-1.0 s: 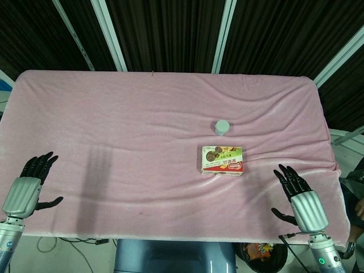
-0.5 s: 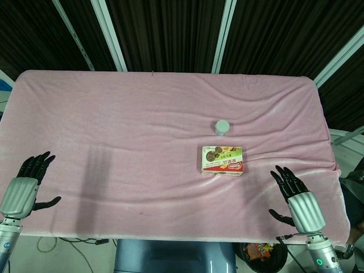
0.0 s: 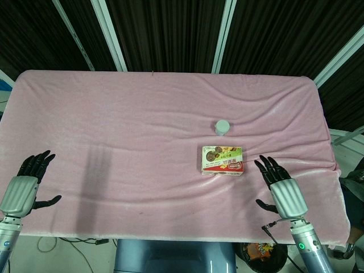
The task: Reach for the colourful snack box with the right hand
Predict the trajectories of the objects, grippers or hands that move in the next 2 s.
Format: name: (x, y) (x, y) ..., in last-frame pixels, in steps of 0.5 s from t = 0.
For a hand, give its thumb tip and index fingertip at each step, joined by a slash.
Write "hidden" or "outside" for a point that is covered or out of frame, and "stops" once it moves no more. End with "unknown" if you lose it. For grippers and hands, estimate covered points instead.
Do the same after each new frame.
colourful snack box: (222, 160) (222, 160) (223, 160) (225, 161) (225, 173)
right robot hand: (257, 200)/(255, 160) (224, 184)/(212, 148) (219, 174)/(205, 140) (221, 176)/(209, 144) (221, 190)/(213, 153)

